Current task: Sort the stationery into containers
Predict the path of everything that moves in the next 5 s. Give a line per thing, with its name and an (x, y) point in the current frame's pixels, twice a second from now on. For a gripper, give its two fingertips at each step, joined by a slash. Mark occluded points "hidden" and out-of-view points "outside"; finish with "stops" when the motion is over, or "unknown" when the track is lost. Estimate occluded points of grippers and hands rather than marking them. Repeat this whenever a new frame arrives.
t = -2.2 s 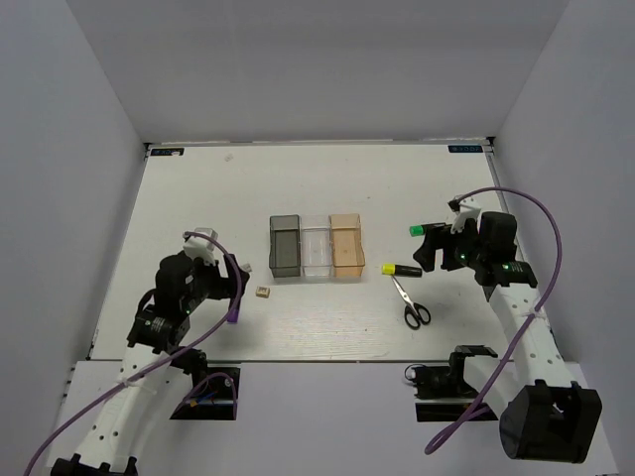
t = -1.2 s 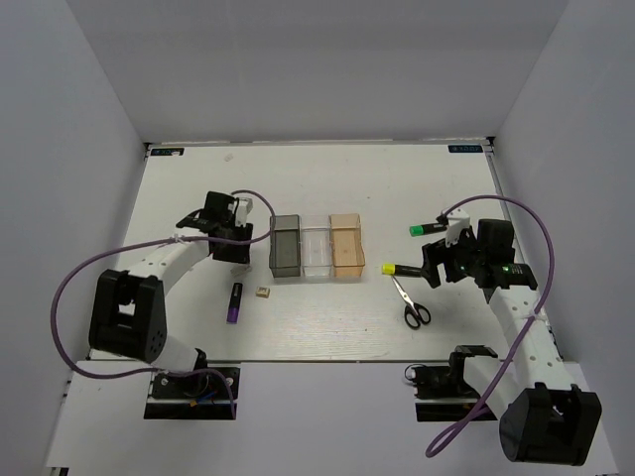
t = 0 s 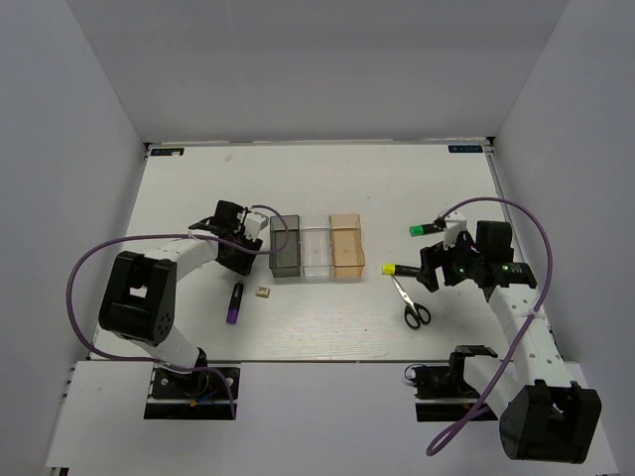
small grey-white eraser: hidden (231, 263) hidden (286, 261) stops
small tan eraser: (263, 292) (263, 292) (263, 292) (263, 292) hidden hidden hidden hidden (294, 263) stops
robot's left gripper: (235, 266)/(247, 272) (236, 257)/(237, 257) (284, 237)/(285, 238) (287, 236)/(287, 236) (242, 292)/(260, 293) (252, 294)/(272, 296) (259, 288)/(268, 288) (280, 253)/(291, 254) (279, 245)/(293, 247) (284, 234)/(284, 234) (208, 290)/(238, 290)
robot's right gripper: (418, 276)/(443, 263) (430, 269)/(430, 269) (424, 272)/(439, 264) (424, 272)/(439, 264) (425, 272)/(438, 266) (424, 273)/(438, 266) (424, 273)/(438, 266) (431, 270)/(431, 270) (420, 276)/(445, 264) (429, 262)/(446, 244) (441, 213)/(439, 194)

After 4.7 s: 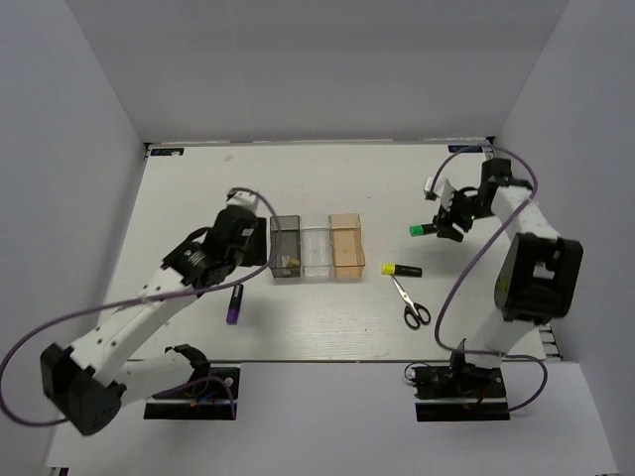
purple-capped highlighter: (235, 302) (235, 302) (235, 302) (235, 302) (235, 302) (235, 302) (237, 299) (238, 297) (237, 302) (236, 309) (262, 275)
green-capped highlighter: (428, 229) (428, 229) (428, 229) (431, 236) (431, 241) (397, 241) (338, 233) (319, 234) (311, 250) stops
robot's left gripper: (243, 248)/(262, 249) (208, 292)/(239, 291) (213, 298)/(243, 296) (213, 304)/(243, 300) (215, 305)/(244, 300) (224, 303)/(242, 300) (233, 295)/(242, 294) (234, 294)/(243, 293) (232, 299)/(241, 297) (231, 305)/(240, 304) (260, 266)/(270, 266)
robot's right gripper: (437, 234)/(443, 214) (437, 227)/(433, 209) (432, 241)/(426, 223) (430, 239)/(427, 233) (431, 247)/(430, 240) (394, 243)/(395, 237) (332, 240)/(337, 238) (312, 238)/(319, 238) (305, 233)/(322, 234) (310, 233)/(331, 224) (363, 235)/(363, 235)

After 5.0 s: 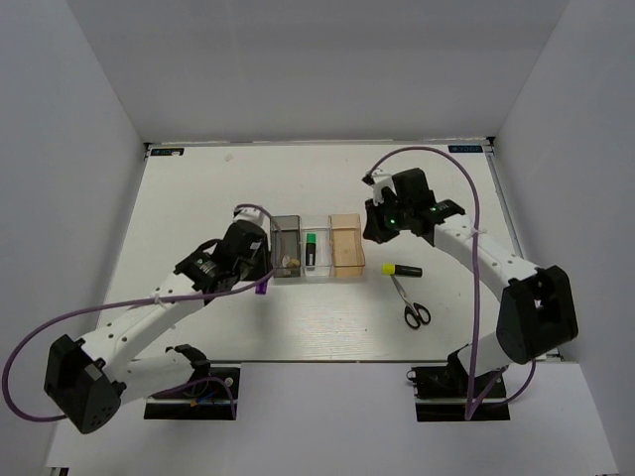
purple-capped highlighter: (263, 274) (308, 244) (314, 247) (321, 250) stops
yellow-capped highlighter: (402, 270) (402, 270) (402, 270) (402, 270) (402, 270) (401, 268) (401, 254) (337, 241) (319, 232) (316, 244) (315, 249)
robot's left gripper: (260, 266)/(270, 266) (304, 236)/(312, 236) (310, 233)/(324, 233) (315, 232)/(315, 232) (259, 276)/(274, 278) (226, 297)/(243, 299) (225, 304)/(241, 305) (245, 309)/(254, 310) (248, 309)/(257, 309) (247, 309)/(256, 309) (249, 303)/(249, 303)
robot's right gripper: (363, 235)/(363, 235) (399, 256)/(410, 248) (401, 264)/(420, 248) (408, 264)/(414, 247) (408, 277)/(407, 260) (404, 271)/(404, 265) (409, 269)/(409, 262) (335, 247)/(338, 243) (314, 225)/(321, 223) (312, 249)/(328, 244) (343, 232)/(343, 232)

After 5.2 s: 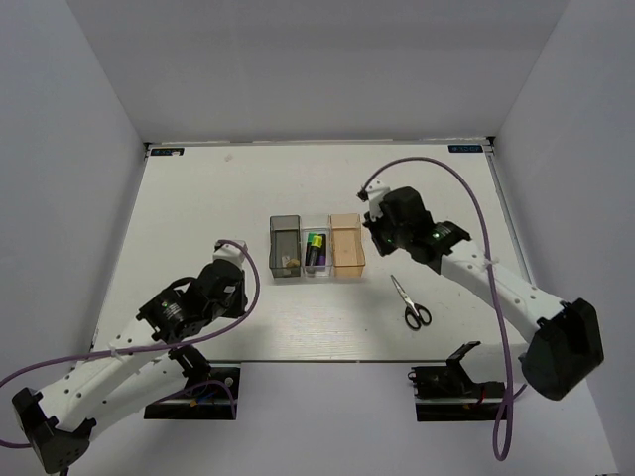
black-handled scissors: (411, 304) (411, 304) (411, 304) (411, 304) (411, 304) (411, 305) (412, 307) (403, 320) (388, 322) (383, 322) (383, 322)
robot's left gripper: (246, 300)/(246, 300) (239, 300)/(243, 300) (328, 302)/(335, 305) (375, 311)/(382, 311) (406, 315)/(406, 315) (419, 318)/(419, 318) (415, 323)/(415, 323) (391, 329)/(391, 329) (368, 327)/(368, 328) (364, 315)/(371, 318) (357, 316)/(362, 318)
robot's right gripper: (373, 239)/(373, 239) (423, 303)/(425, 300) (436, 296)/(439, 294) (455, 270)/(456, 270) (441, 284)/(441, 284) stops

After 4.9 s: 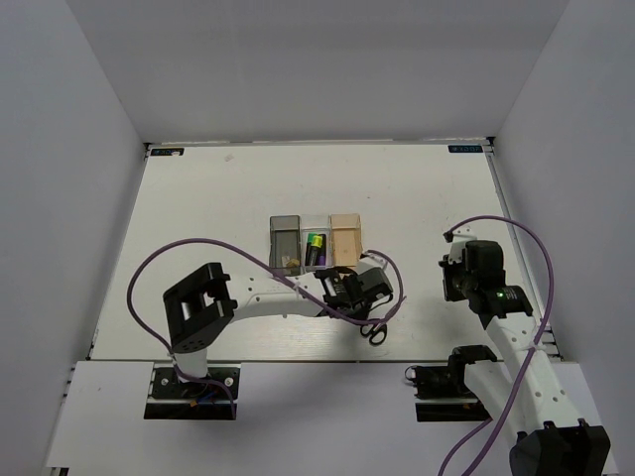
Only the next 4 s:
black-handled scissors: (383, 322) (381, 321) (381, 321) (373, 321) (363, 262) (355, 225) (353, 230) (350, 245) (348, 250)
robot's left gripper: (356, 314)/(362, 317) (358, 322)/(364, 325) (363, 323)/(366, 325) (354, 324)/(354, 324) (346, 272)/(346, 272) (341, 233)/(341, 233) (336, 241)/(336, 241) (330, 243)/(338, 244) (317, 246)/(339, 251)
robot's right gripper: (446, 284)/(446, 284) (447, 284)/(447, 284) (447, 283)/(447, 283) (444, 284)/(452, 282) (444, 284)/(453, 282) (444, 283)/(454, 281) (444, 283)/(455, 281) (443, 283)/(455, 281) (424, 290)/(454, 281)

